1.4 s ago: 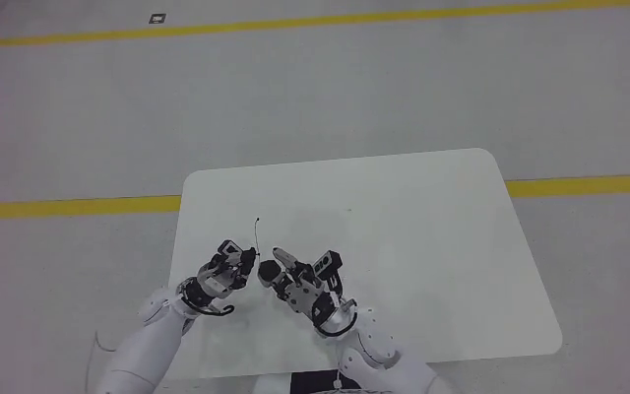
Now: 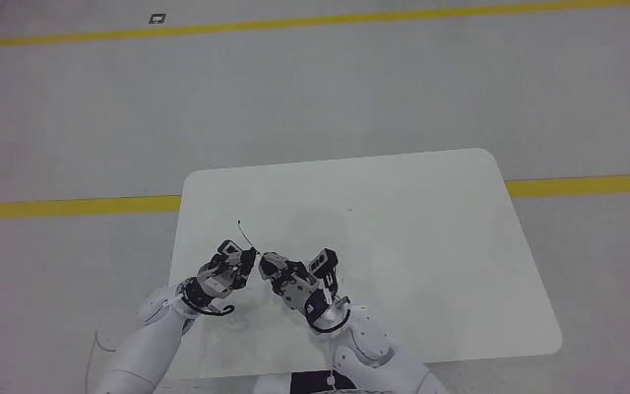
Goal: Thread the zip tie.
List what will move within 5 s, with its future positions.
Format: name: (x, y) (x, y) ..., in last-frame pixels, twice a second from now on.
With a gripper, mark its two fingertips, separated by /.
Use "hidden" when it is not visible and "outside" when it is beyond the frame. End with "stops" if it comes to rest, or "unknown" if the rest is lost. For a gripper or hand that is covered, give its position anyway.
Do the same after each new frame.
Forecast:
thin black zip tie: (248, 241) (254, 240) (255, 241) (255, 241) (250, 241) (256, 245) (264, 249) (271, 251) (276, 249) stops
robot's right gripper: (264, 253)/(264, 254) (273, 252)/(272, 252) (273, 246)/(257, 267) (266, 248)/(257, 259) (263, 252)/(262, 253) (271, 250)/(270, 250) (282, 246)/(281, 246) (291, 243)/(290, 243) (297, 241)/(297, 241) (301, 239)/(301, 239) (307, 237)/(306, 238)

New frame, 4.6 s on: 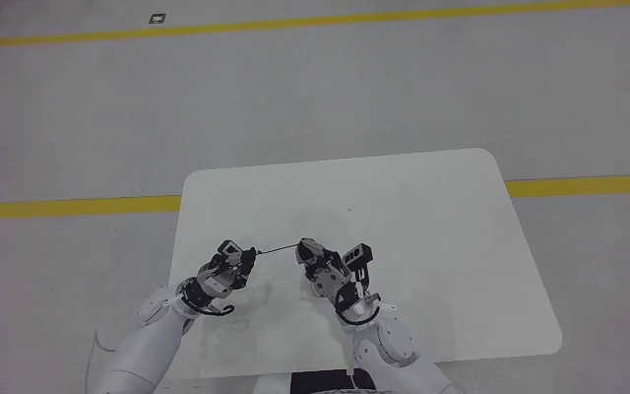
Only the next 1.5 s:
robot's right gripper: (303, 238)/(302, 238) (308, 237)/(308, 238) (315, 237)/(310, 241) (373, 220)/(334, 245)

